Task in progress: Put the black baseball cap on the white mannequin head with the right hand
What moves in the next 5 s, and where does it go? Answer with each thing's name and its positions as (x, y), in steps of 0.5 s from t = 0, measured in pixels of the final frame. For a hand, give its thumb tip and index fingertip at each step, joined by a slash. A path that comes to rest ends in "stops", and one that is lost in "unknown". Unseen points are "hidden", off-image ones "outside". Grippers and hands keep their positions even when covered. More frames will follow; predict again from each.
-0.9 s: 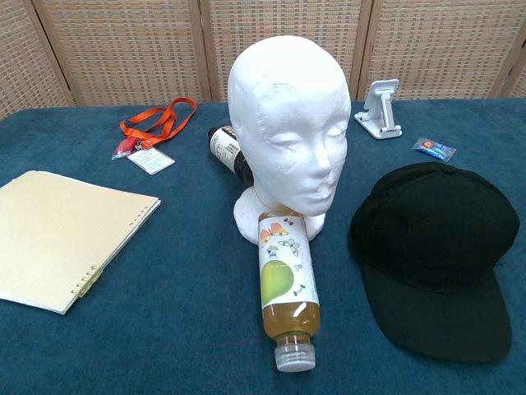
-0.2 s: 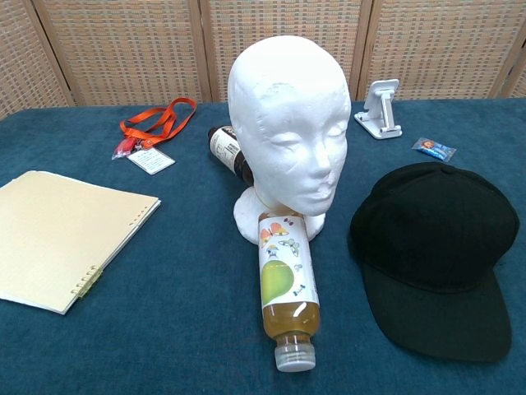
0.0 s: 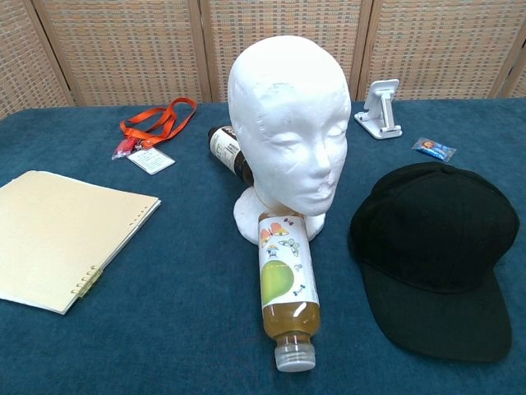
black baseball cap: (434, 258) (434, 258) (434, 258) (434, 258) (430, 237) (430, 198) (428, 158) (421, 147) (429, 143) (454, 94) (453, 41)
five-fingered robot hand: outside (524, 354)/(428, 258) (485, 381)/(379, 293) (463, 373)/(370, 290) (451, 336)/(379, 268) (464, 279)/(407, 212) (458, 218)/(418, 168) (453, 187)/(432, 163) (465, 154)/(459, 143) (496, 62)/(500, 50) outside

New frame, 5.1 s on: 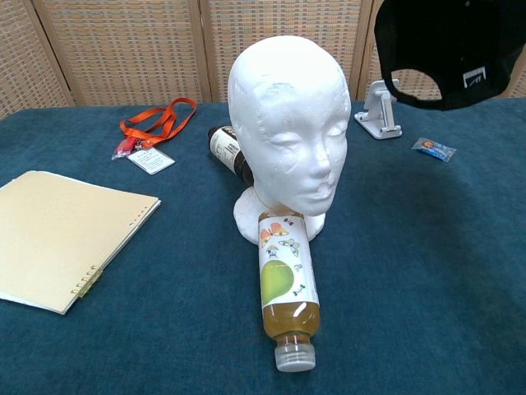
black baseball cap: (451, 31) (380, 0) (283, 7) (271, 29) (305, 60) (313, 73) (312, 78) (306, 80) stops
five-fingered robot hand: outside outside outside outside (357, 42)/(358, 21) (358, 64)/(358, 44) (360, 82)/(361, 63) (367, 117)/(348, 66) (396, 107)/(387, 11) (478, 92)/(485, 0) outside

